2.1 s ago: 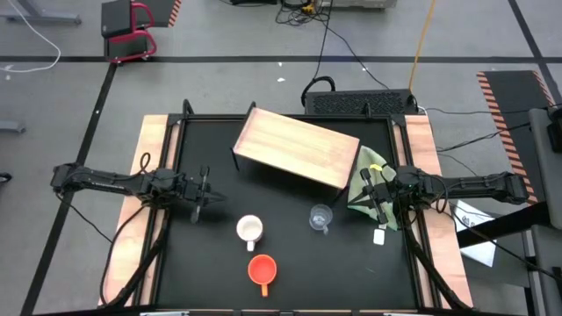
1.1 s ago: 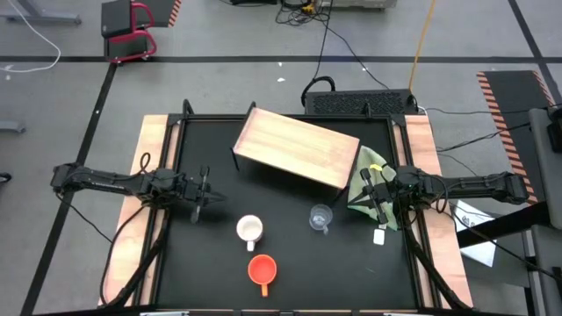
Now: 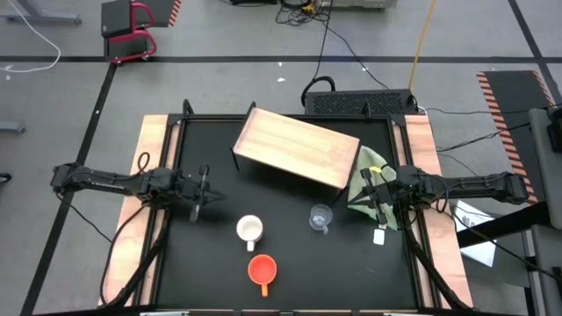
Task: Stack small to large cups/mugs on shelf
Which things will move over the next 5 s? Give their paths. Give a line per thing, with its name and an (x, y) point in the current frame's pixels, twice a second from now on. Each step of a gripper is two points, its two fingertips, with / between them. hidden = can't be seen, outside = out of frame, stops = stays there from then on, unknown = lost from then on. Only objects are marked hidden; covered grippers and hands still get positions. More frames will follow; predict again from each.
right gripper: (347, 203)/(348, 205) (349, 198)/(350, 200) (352, 196)/(353, 197) (344, 201)/(345, 203) (328, 204)/(328, 205) (326, 210)/(327, 212) (323, 215)/(325, 218) (316, 213)/(324, 225) stops

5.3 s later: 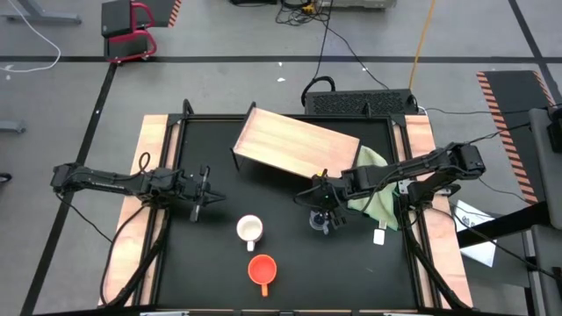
right gripper: (313, 212)/(321, 225) (313, 212)/(321, 225) (313, 212)/(321, 224) (313, 212)/(321, 224) (313, 213)/(321, 225) (313, 213)/(321, 225) (313, 214)/(321, 228) (314, 217)/(319, 228) (314, 224)/(316, 226) stops

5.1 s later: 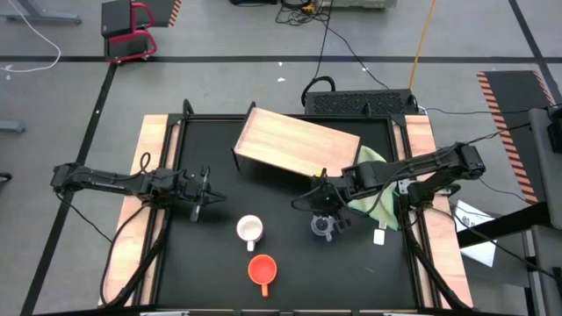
clear plastic cup: (323, 224) (331, 217) (340, 210) (341, 211) (336, 209) (328, 204) (315, 197) (299, 185) (292, 165) (286, 154) (288, 151)
right gripper: (319, 222)/(321, 225) (327, 211)/(329, 213) (335, 199)/(337, 202) (335, 199)/(337, 201) (331, 196)/(333, 199) (325, 190)/(327, 193) (313, 182)/(315, 185) (298, 169)/(300, 172) (291, 147)/(292, 150) (284, 137)/(285, 140) (287, 134)/(287, 137)

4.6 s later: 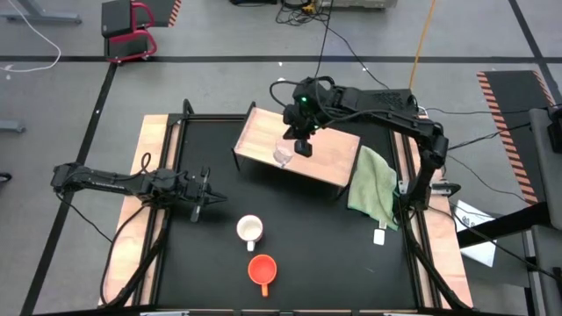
clear plastic cup: (284, 152) (289, 150) (293, 149) (295, 149) (296, 150) stops
right gripper: (283, 136)/(284, 139) (287, 134)/(288, 136) (292, 132)/(292, 134) (294, 132)/(294, 134) (295, 133)/(295, 136) (295, 134)/(295, 137) (295, 134)/(295, 137) (296, 130)/(296, 139) (297, 129)/(296, 139) (299, 127)/(299, 137) (309, 125)/(309, 134)

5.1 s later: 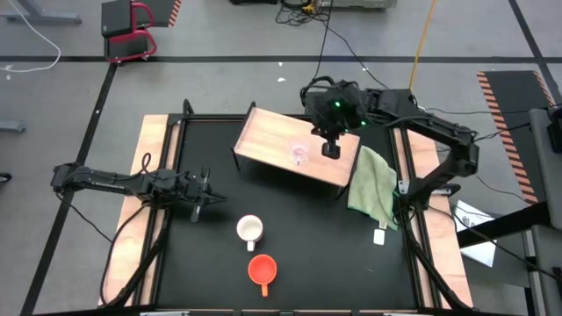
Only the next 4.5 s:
left gripper: (227, 198)/(227, 200) (227, 198)/(227, 200) (227, 198)/(227, 200) (227, 198)/(227, 200) (227, 198)/(227, 200) (227, 199)/(227, 201) (227, 199)/(227, 201) (227, 200)/(227, 202) (226, 195)/(226, 196) (226, 185)/(226, 186)
right gripper: (311, 125)/(311, 133) (329, 144)/(329, 147) (339, 156)/(339, 158) (349, 168)/(349, 170) (354, 180)/(354, 182) (355, 187)/(355, 189) stops

